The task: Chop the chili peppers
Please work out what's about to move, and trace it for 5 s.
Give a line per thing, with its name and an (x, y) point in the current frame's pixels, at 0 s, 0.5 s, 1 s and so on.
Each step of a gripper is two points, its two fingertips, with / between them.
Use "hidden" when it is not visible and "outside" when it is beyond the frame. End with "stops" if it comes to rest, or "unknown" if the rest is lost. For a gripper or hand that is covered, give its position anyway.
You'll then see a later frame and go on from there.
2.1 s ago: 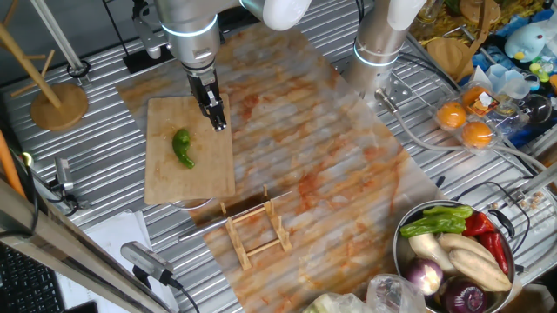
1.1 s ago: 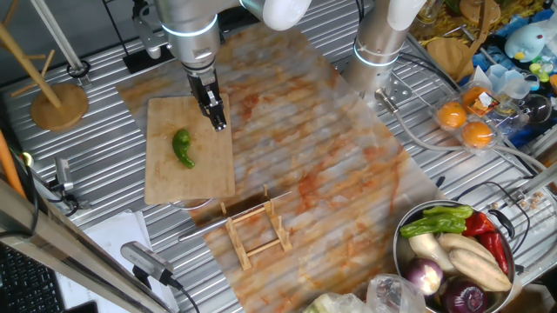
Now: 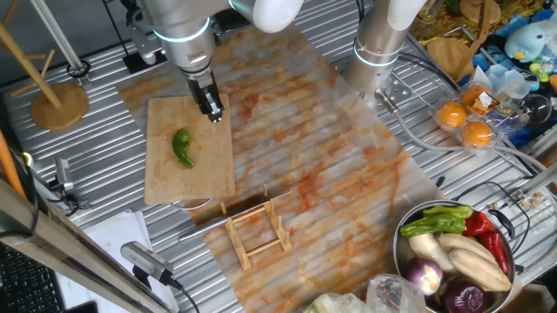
gripper: (217, 122)/(210, 111) (218, 130)/(218, 130) (214, 145)/(214, 145) (215, 146)/(215, 146) (215, 146)/(215, 146) (222, 156)/(222, 156) (232, 178)/(232, 178) (233, 182)/(233, 182) (237, 189)/(237, 189) (242, 204)/(239, 200) (245, 214)/(241, 207)

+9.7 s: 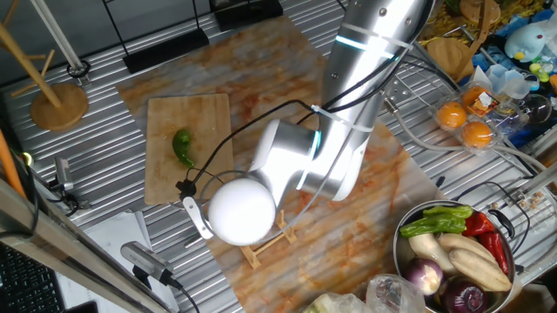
steel kitchen knife: (236, 217) (234, 214) (233, 211) (227, 189) (204, 158) (199, 154) (195, 150) (181, 146) (165, 143) stops
gripper: (245, 208)/(244, 207) (245, 203)/(244, 202) (245, 198)/(245, 198) (240, 169)/(239, 169) (214, 147)/(214, 147) (206, 147)/(206, 147) (202, 145)/(202, 145) (181, 136)/(181, 136) (174, 144)/(173, 143) stops

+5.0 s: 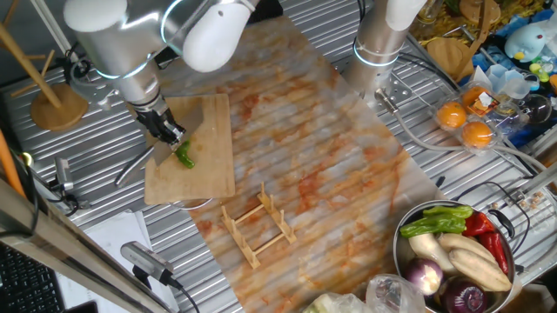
steel kitchen knife: (164, 146) (166, 149) (169, 153) (174, 153) (175, 153) (176, 150) (172, 154) (169, 156) (171, 152) (173, 147) (173, 141)
gripper: (173, 144)/(173, 144) (172, 150)/(172, 149) (178, 150)/(178, 150) (183, 152)/(183, 152) (185, 152)/(184, 152) (184, 150)/(184, 149) (182, 152)/(181, 152) (179, 156)/(179, 156) (185, 153)/(185, 153) (185, 150)/(185, 150) (185, 138)/(185, 138)

